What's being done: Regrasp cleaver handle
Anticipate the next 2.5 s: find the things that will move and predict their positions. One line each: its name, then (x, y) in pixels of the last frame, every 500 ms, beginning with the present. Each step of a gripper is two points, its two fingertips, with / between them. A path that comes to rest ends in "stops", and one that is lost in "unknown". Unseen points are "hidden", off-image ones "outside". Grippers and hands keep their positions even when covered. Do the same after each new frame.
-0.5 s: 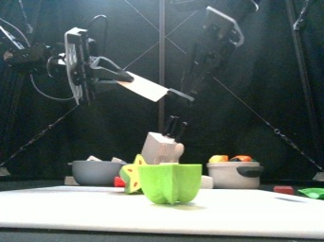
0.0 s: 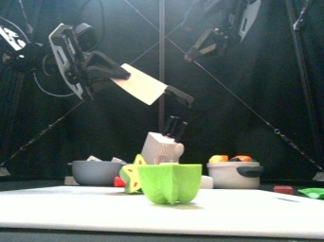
toy cleaver with black handle: (148, 86) (145, 80) (144, 77) (148, 63) (150, 59) (150, 58)
left gripper: (130, 76)/(128, 75) (125, 71)/(124, 69) (124, 69)/(123, 67) (126, 55)/(125, 54) (127, 52)/(126, 51) (128, 51)/(126, 50)
right gripper: (184, 27)/(186, 59) (187, 28)/(188, 59) (188, 38)/(190, 66) (179, 55)/(184, 82) (176, 68)/(180, 91) (176, 76)/(177, 80)

